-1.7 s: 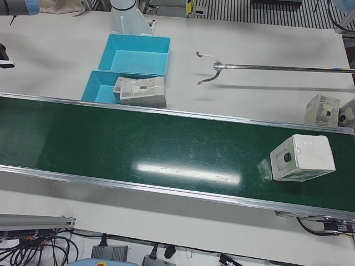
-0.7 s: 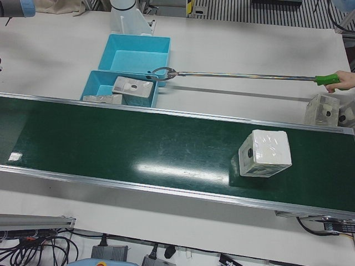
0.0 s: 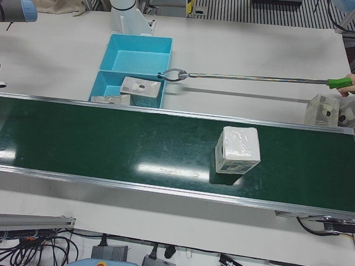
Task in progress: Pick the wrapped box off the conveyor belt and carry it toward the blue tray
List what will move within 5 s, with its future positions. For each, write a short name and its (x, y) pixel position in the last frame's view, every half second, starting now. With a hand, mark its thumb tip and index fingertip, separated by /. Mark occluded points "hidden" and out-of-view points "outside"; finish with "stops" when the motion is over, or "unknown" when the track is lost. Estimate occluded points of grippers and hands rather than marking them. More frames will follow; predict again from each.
white wrapped box: (237, 150) (221, 148) (203, 146) (183, 144) (164, 142) (147, 140) (130, 138) (114, 136) (98, 134) (82, 132) (66, 130)
wrapped box with dark spot: (140, 91) (145, 92) (148, 92) stops
white wrapped box: (112, 103) (116, 103) stops
blue plastic tray: (127, 93) (132, 93) (135, 93) stops
empty blue plastic tray: (138, 55) (142, 56) stops
metal reacher with green handle: (257, 79) (262, 79) (269, 77) (281, 73) (288, 69) stops
five-fingered robot hand: (0, 66)/(6, 85) (2, 71)/(7, 84) (3, 74)/(8, 83) (5, 75)/(10, 83) (5, 75)/(11, 82) (5, 75)/(10, 82) (6, 77)/(10, 83) (7, 79)/(11, 85) (8, 81)/(12, 87) (10, 81)/(14, 89) (11, 82)/(17, 90)
human hand: (346, 77)/(343, 96) (350, 78)/(348, 95) (353, 78)/(351, 94) outside outside outside outside outside outside outside outside

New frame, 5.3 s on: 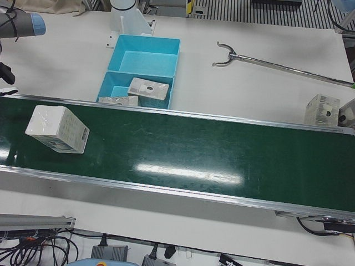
white wrapped box: (57, 129) (42, 127) (27, 125) (14, 123) (9, 111) (16, 82) (36, 64) (67, 57) (88, 55) (102, 65) (113, 77)
five-fingered robot hand: (12, 82)/(18, 91) (15, 83)/(22, 92) (17, 85)/(24, 94) (16, 85)/(22, 98) (16, 77)/(18, 97) (18, 51)/(13, 82) (36, 36)/(25, 70) (68, 30)/(56, 60) (91, 27)/(79, 53) (99, 29)/(91, 59) (93, 32)/(80, 68)

